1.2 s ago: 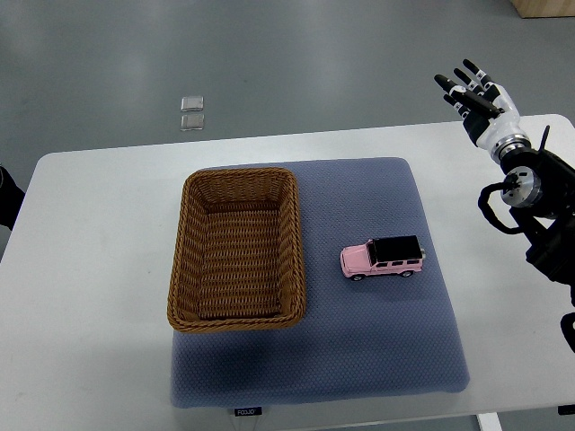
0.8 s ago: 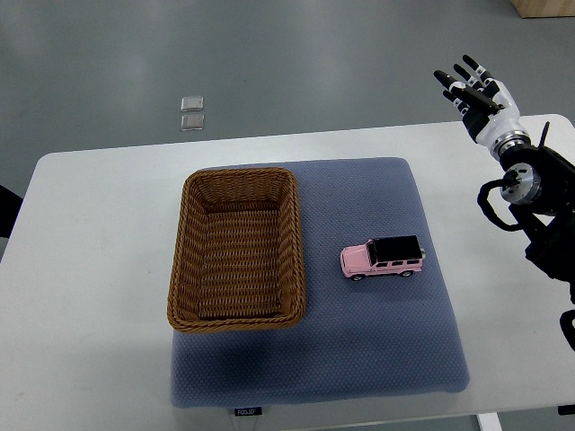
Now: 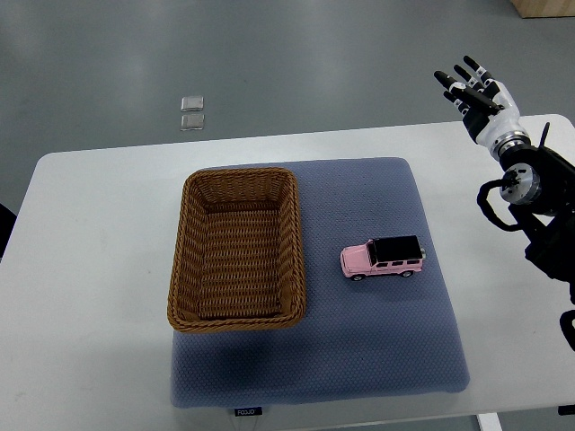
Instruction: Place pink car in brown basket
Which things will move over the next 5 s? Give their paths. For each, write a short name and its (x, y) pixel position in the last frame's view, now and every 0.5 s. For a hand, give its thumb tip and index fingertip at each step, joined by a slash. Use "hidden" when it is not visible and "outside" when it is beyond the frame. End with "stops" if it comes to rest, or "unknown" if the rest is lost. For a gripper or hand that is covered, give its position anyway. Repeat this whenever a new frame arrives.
pink toy car with black roof: (383, 258) (383, 258) (383, 258) (383, 258) (383, 258) (383, 258) (383, 258) (383, 258) (383, 251) (383, 239) (353, 216)
black and white robot hand: (451, 88)/(436, 74) (442, 85)/(426, 58) (426, 88)/(406, 24) (452, 143)/(419, 93) (425, 224)/(386, 180) (413, 262)/(375, 219) (404, 268)/(368, 230) (403, 267)/(370, 236) (401, 257)/(373, 231) (398, 240)/(375, 219) (368, 216)/(346, 194)

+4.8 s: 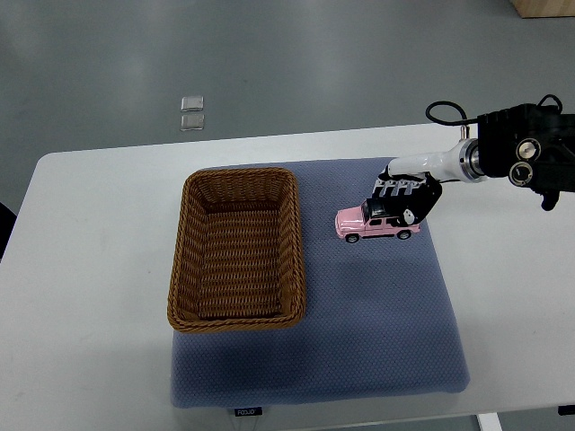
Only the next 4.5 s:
pink toy car with black roof: (378, 220) (315, 210) (264, 219) (238, 250) (231, 257) (227, 261) (234, 265) (241, 269) stops
black and white robot hand: (393, 222)/(371, 200) (331, 208)/(308, 185) (280, 215)/(256, 192) (252, 247)/(229, 226) (245, 256)/(224, 233) (246, 238)/(229, 211) (270, 185)/(261, 149) (293, 131)/(293, 87) (344, 82)/(357, 51) (393, 78)/(417, 62)

